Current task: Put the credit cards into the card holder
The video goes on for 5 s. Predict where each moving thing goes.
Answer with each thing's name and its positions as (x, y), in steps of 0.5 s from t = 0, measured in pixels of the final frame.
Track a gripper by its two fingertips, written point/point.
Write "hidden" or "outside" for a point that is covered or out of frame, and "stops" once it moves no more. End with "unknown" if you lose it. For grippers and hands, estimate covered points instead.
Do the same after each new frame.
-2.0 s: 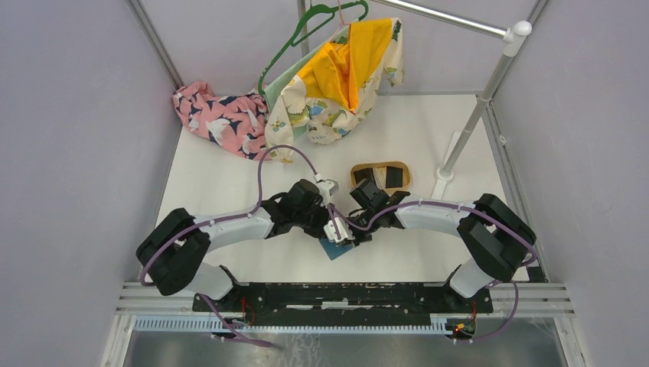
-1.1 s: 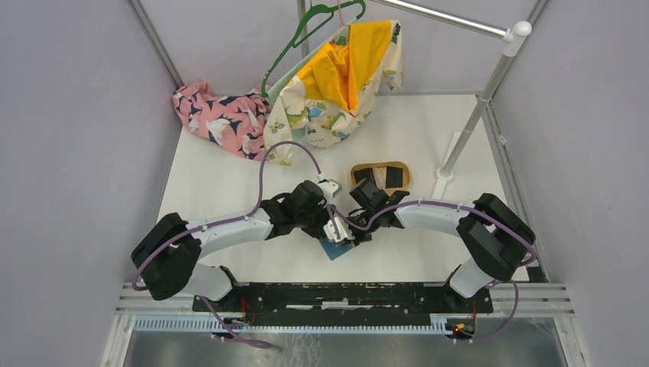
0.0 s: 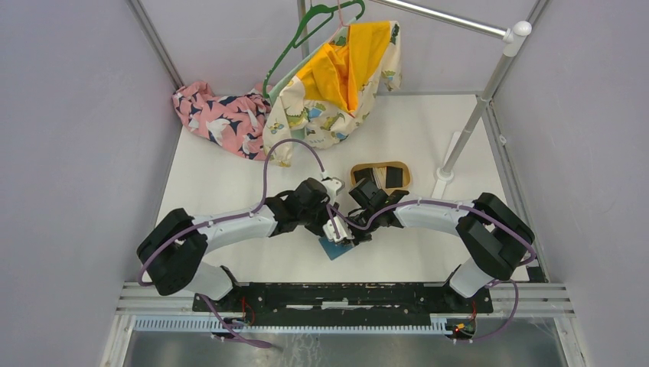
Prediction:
robot's left gripper: (329, 227)/(334, 230) (331, 225)/(334, 227) (329, 225)/(333, 228) (331, 226)/(331, 226) (335, 231)/(335, 231) (338, 234)/(338, 234) (340, 233)/(340, 233) (340, 234)/(340, 234) (340, 233)/(343, 236) stops

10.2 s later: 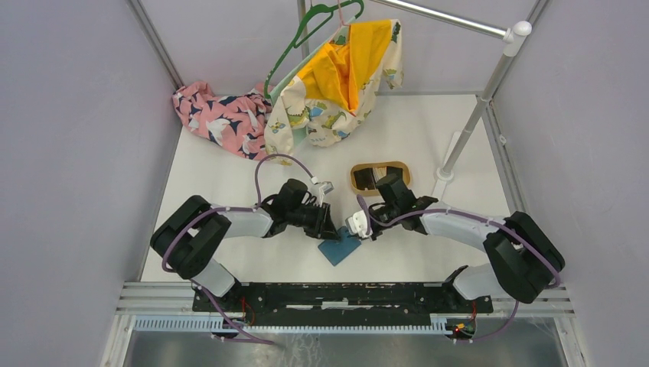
robot's right gripper: (346, 237)/(345, 233) (341, 244)/(339, 241) stops

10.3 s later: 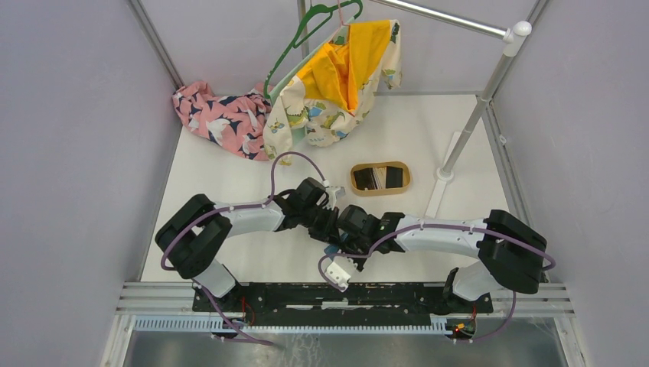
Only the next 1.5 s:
robot's left gripper: (340, 245)/(341, 245) (340, 243)/(342, 244) (325, 207)/(336, 211) (291, 173)/(317, 179)
robot's right gripper: (347, 250)/(347, 250) (352, 252)/(345, 244) (375, 228)/(368, 198) (391, 176)/(411, 149)

